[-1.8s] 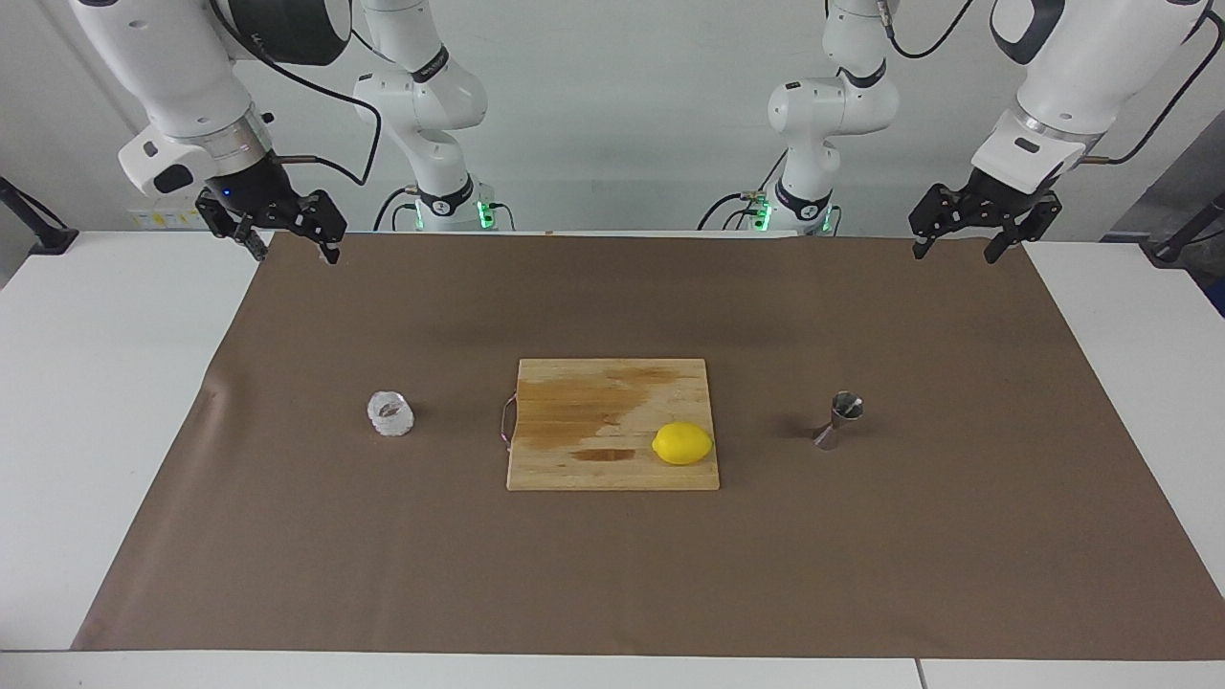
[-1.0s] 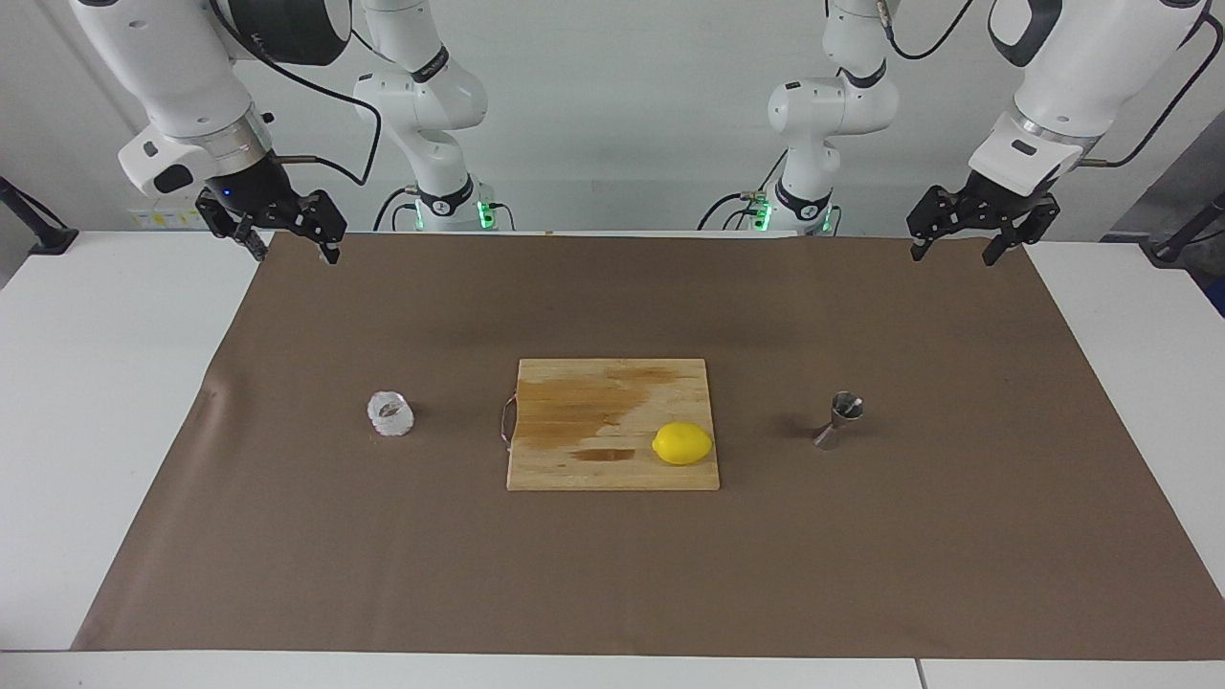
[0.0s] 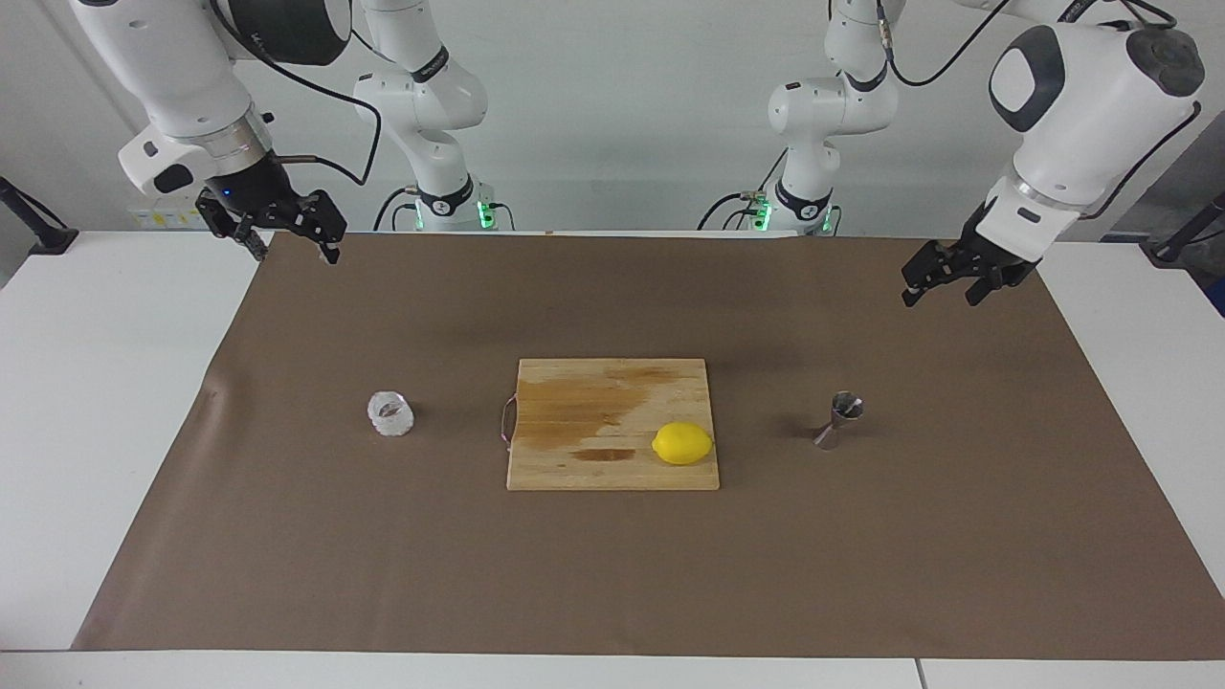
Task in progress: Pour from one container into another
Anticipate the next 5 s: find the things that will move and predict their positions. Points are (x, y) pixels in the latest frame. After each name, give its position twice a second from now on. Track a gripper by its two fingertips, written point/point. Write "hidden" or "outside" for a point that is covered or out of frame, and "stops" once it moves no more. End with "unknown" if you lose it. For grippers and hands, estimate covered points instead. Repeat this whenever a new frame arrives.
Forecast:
robot's left gripper: (911, 310)/(967, 305) (920, 366)/(951, 344) (908, 386)/(906, 349) (895, 409)/(869, 365) (888, 418)/(851, 374) (863, 424)/(826, 381) (865, 425)/(828, 382) (869, 426)/(830, 383) (868, 428)/(830, 387) stops

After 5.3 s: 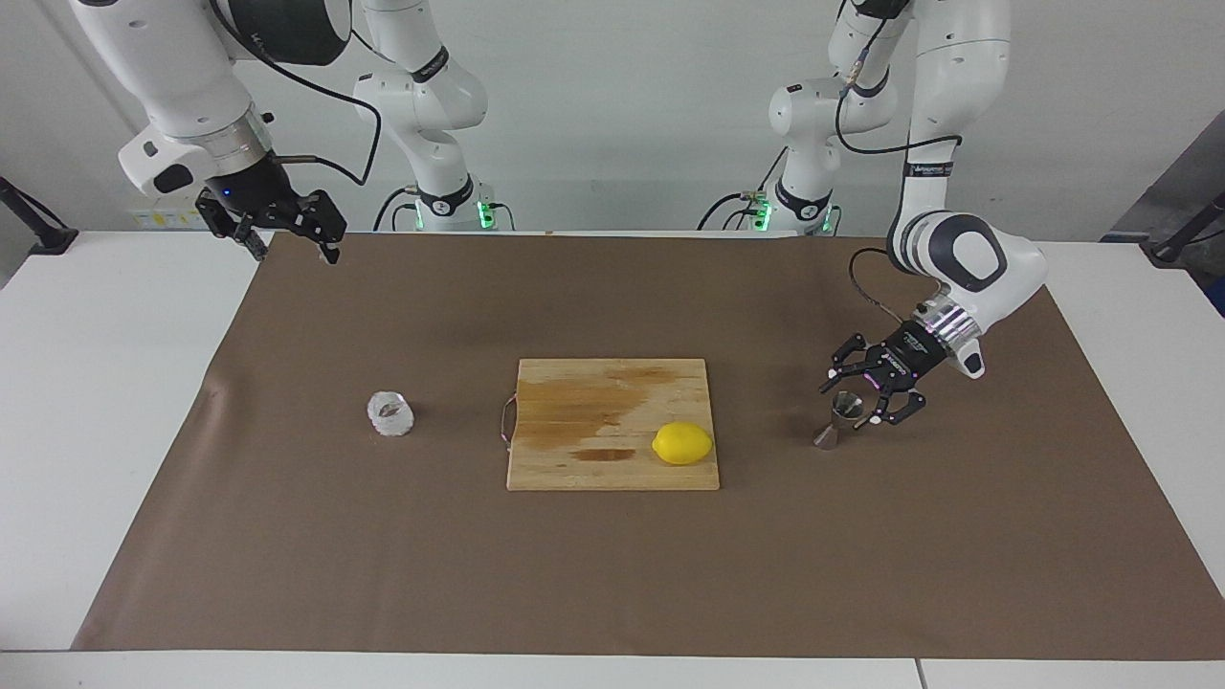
metal jigger: (836, 419) (835, 421) (829, 421) (746, 386) (679, 376) (631, 373) (594, 387) stops
robot's left gripper: (852, 426)/(830, 403) (852, 426)/(831, 403) (838, 417)/(817, 393) (765, 392)/(747, 365) (683, 379)/(663, 356) (641, 380)/(621, 358) (603, 395)/(584, 373) (593, 405)/(574, 382) (590, 403)/(572, 381) (594, 406)/(572, 379) (606, 410)/(571, 369)

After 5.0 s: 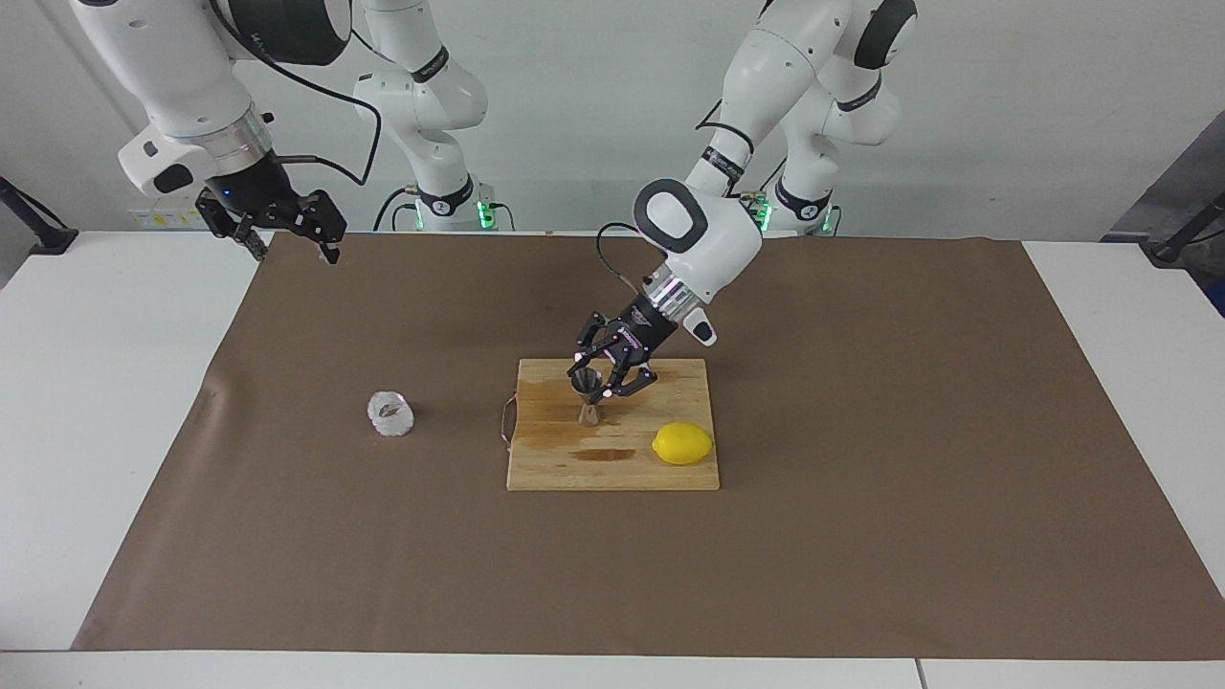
robot's left gripper: (606, 410)/(571, 369) (603, 391)/(565, 349) (629, 394)/(594, 352) (658, 400)/(643, 359) (740, 391)/(743, 355) (819, 369)/(843, 345) (871, 348)/(921, 338) (906, 296)/(966, 291) (923, 263)/(986, 259) (918, 259)/(981, 256) (919, 251)/(982, 249)
robot's right gripper: (264, 255)/(332, 258) (264, 255)/(332, 258) (264, 255)/(332, 258) (230, 249)/(295, 255) (204, 283)/(273, 256) (237, 338)/(277, 293) (274, 398)/(303, 351) (351, 439)/(377, 391) (377, 436)/(398, 388) (398, 432)/(410, 401) (404, 431)/(413, 405)

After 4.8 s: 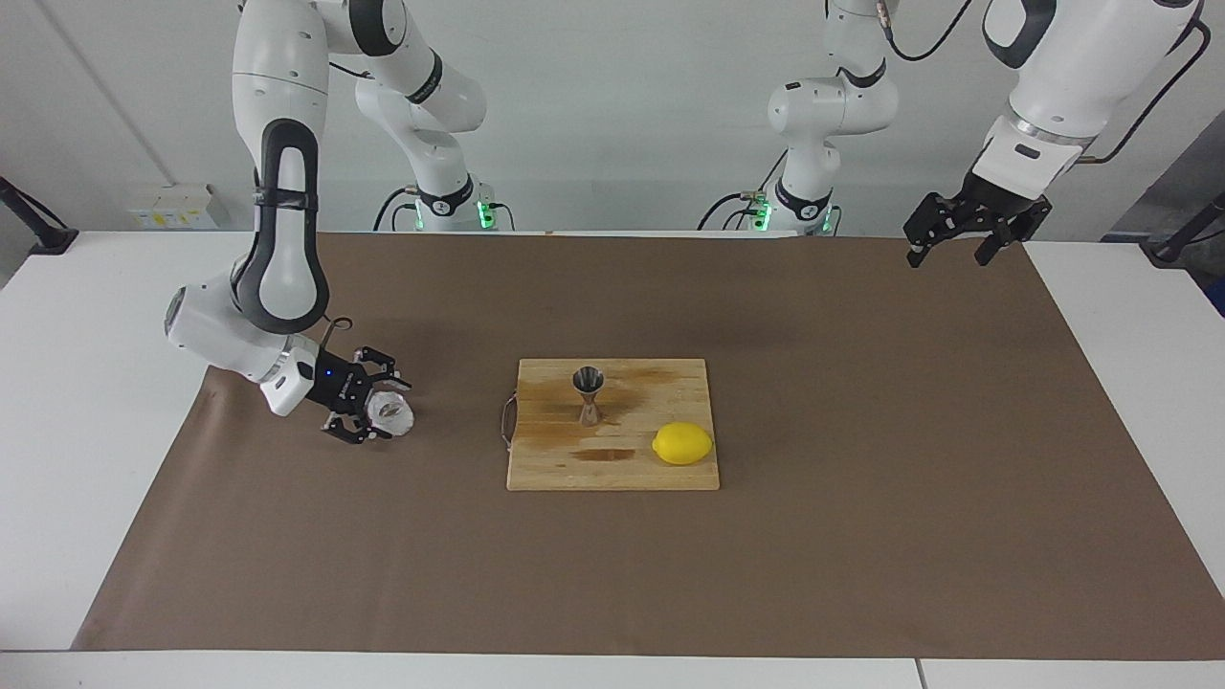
small clear glass cup: (390, 413) (414, 406) (476, 372) (527, 354) (540, 361) (545, 373) stops
robot's right gripper: (398, 431)/(408, 405) (417, 428)/(425, 402) (474, 399)/(483, 371) (530, 377)/(538, 350) (542, 383)/(547, 357) (547, 397)/(551, 372) (560, 396)/(562, 373) stops

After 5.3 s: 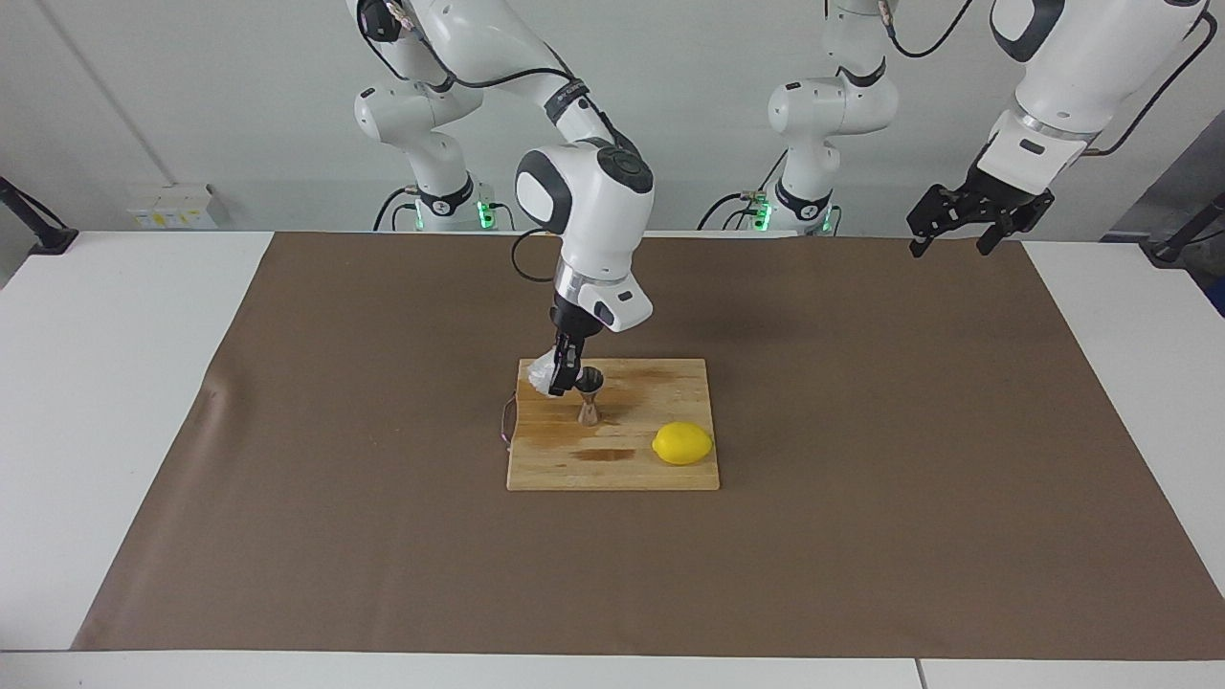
small clear glass cup: (551, 375) (552, 375) (564, 376) (555, 364) (542, 366) (433, 385) (405, 393) (397, 398) (402, 408) stops
robot's right gripper: (555, 394)/(557, 371) (555, 395)/(559, 373) (566, 394)/(573, 373) (540, 388)/(554, 365) (483, 407)/(503, 381) (431, 407)/(447, 381) (408, 415)/(422, 390) (398, 420)/(411, 397) (402, 430)/(417, 403) (396, 430)/(422, 387) (386, 396)/(420, 353)

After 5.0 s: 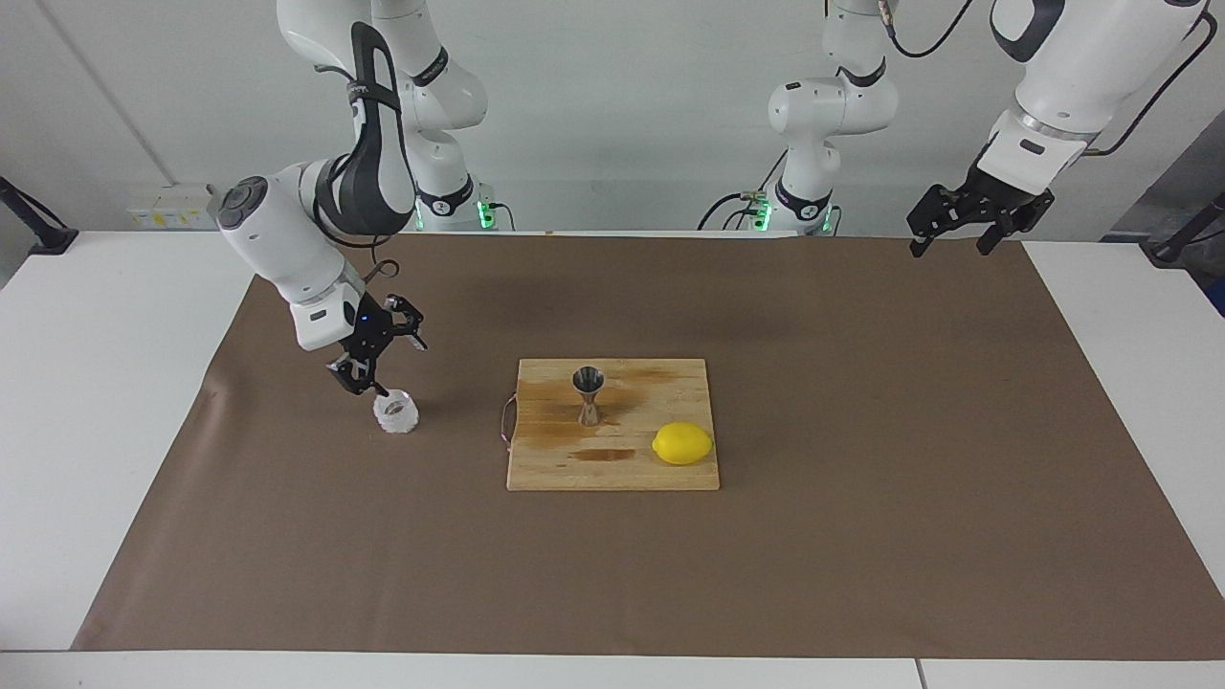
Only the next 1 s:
robot's right gripper: (386, 394)/(421, 351) (390, 364)/(437, 334) (358, 322)/(415, 311)

